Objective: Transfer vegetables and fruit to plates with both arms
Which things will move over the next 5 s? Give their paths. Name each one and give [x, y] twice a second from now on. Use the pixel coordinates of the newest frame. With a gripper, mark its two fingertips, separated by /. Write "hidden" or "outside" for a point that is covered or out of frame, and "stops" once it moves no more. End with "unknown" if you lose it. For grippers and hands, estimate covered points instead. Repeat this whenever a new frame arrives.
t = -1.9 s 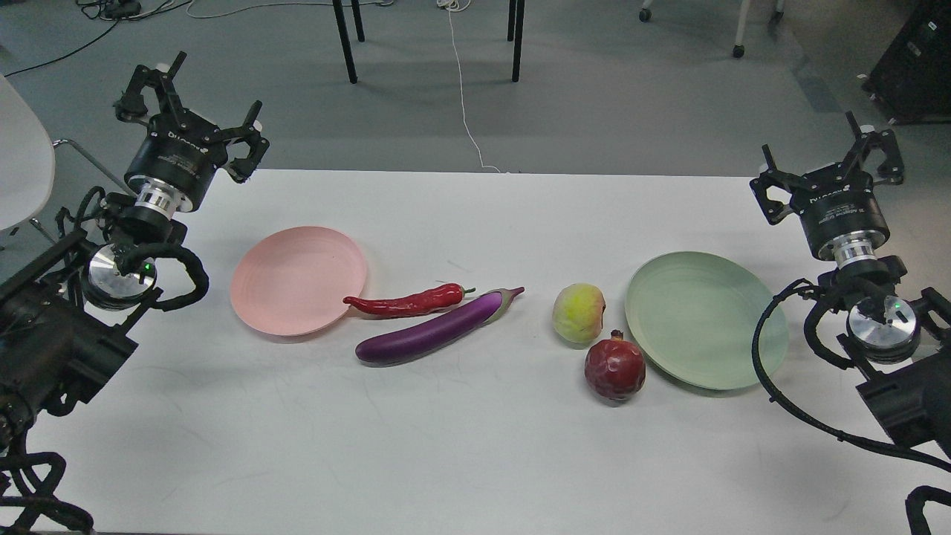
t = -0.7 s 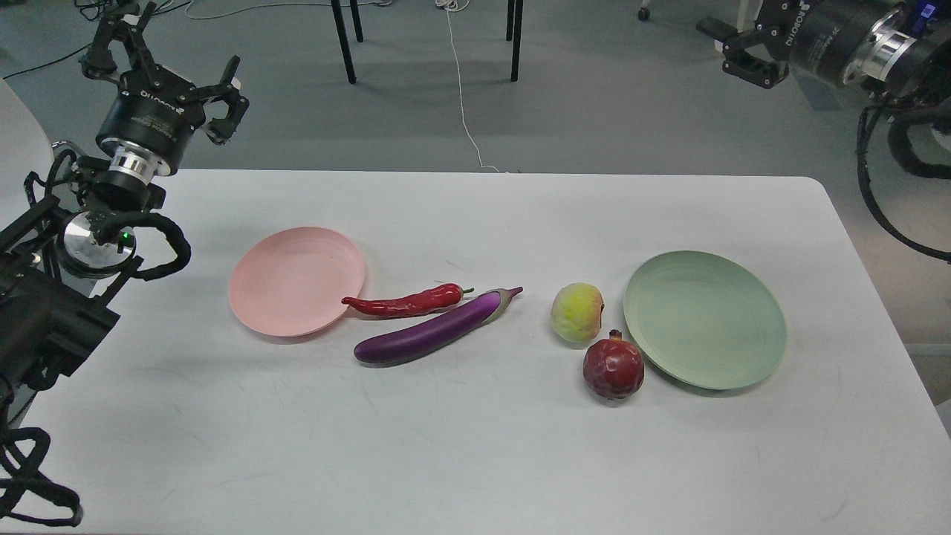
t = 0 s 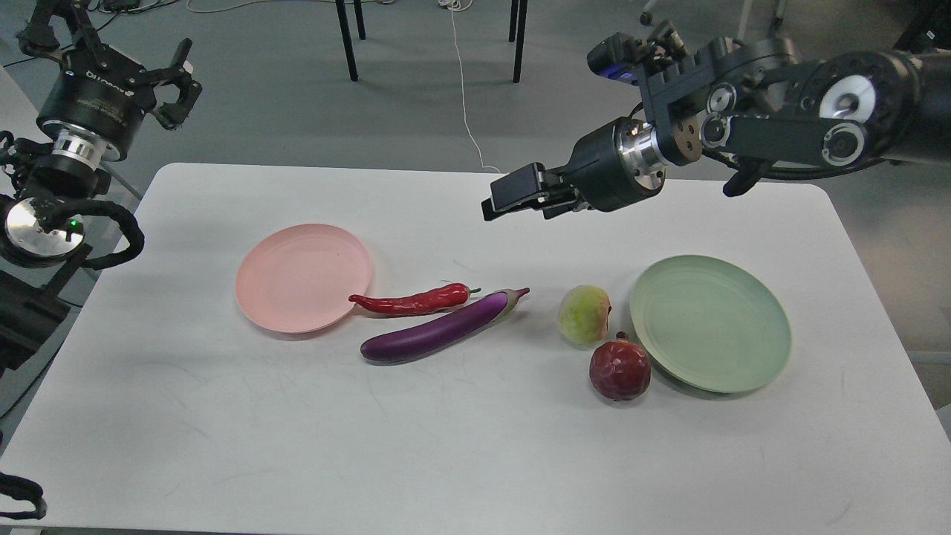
yellow-green peach: [584, 314] [580, 314] [578, 315] [575, 324] [581, 330] [587, 330] [606, 279] [687, 292] [715, 290] [715, 299] [718, 300]
robot's left gripper: outside/[187, 38] outside/[186, 39] outside/[188, 36] outside/[168, 32] outside/[166, 30] outside/[155, 28] outside/[148, 18] outside/[144, 10] outside/[143, 11] outside/[131, 3] outside/[120, 2]
robot's right gripper: [484, 225]/[539, 222] [526, 291]/[577, 268] [549, 311]/[596, 286] [544, 317]/[583, 296] [560, 310]/[587, 295] [568, 313]/[585, 304] [583, 266]/[596, 260] [687, 272]/[706, 264] [682, 278]/[730, 256] [587, 317]/[632, 294] [610, 370]/[647, 342]

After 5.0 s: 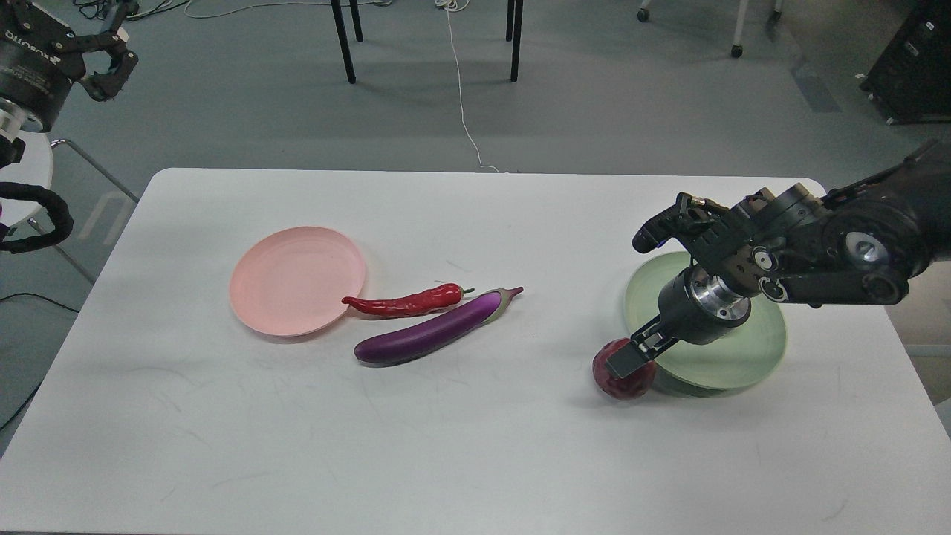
dark red pomegranate: [623, 369] [616, 362] [613, 349] [673, 328] [671, 322] [674, 334] stops
robot's left gripper: outside/[120, 2] outside/[120, 5] outside/[114, 4] outside/[108, 2] outside/[107, 1] outside/[143, 20] [338, 63]/[334, 117] [459, 272]/[423, 237] [470, 347]/[442, 303] [457, 350]/[441, 325] [459, 346]/[450, 333]
robot's right gripper: [610, 370]/[647, 343] [600, 376]/[634, 350] [598, 353]/[618, 337] [664, 331]/[688, 315] [650, 316]/[694, 293] [644, 175]/[690, 184] [731, 23]/[713, 94] [845, 66]/[788, 129] [877, 78]/[811, 135] [882, 73]/[814, 131] [884, 72]/[816, 129]

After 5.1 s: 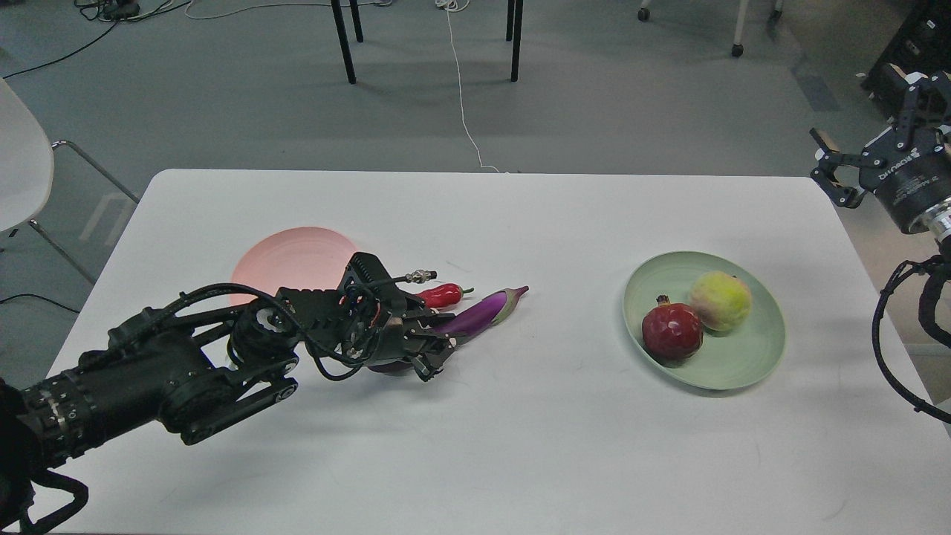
purple eggplant: [444, 331] [419, 244] [278, 256] [290, 273] [300, 280] stops
red chili pepper: [410, 303] [410, 303] [410, 303] [410, 303] [410, 303] [410, 303] [410, 303] [408, 280] [382, 250] [293, 250] [283, 269]
robot's left gripper: [458, 344]/[451, 333] [445, 264]/[438, 256] [295, 257]/[284, 251] [311, 280]/[274, 257] [327, 248]/[282, 224] [456, 284]/[423, 246] [431, 328]/[411, 297] [420, 318]/[414, 308] [385, 255]/[377, 246] [285, 249]/[273, 238] [293, 275]/[265, 252]
robot's right gripper: [887, 69]/[818, 127] [906, 58]/[833, 116] [904, 51]/[830, 110] [907, 49]/[833, 109] [915, 47]/[840, 108] outside/[910, 109] outside/[917, 126] outside/[924, 119] outside/[934, 117] outside/[931, 115] outside/[922, 107]

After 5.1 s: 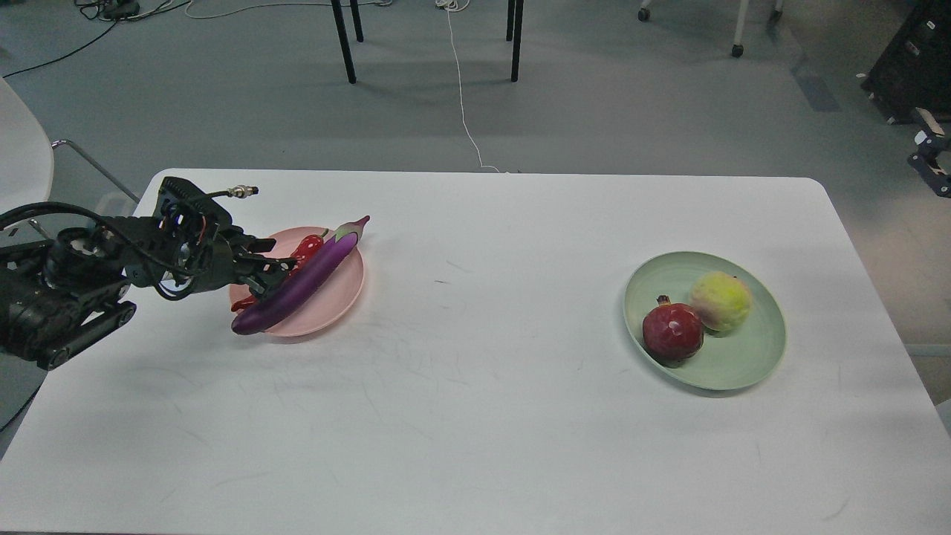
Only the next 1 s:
robot's left gripper: [295, 276]/[261, 248] [286, 85]/[259, 117] outside/[261, 23]
robot's right gripper: outside/[922, 106] outside/[932, 95] outside/[870, 100]

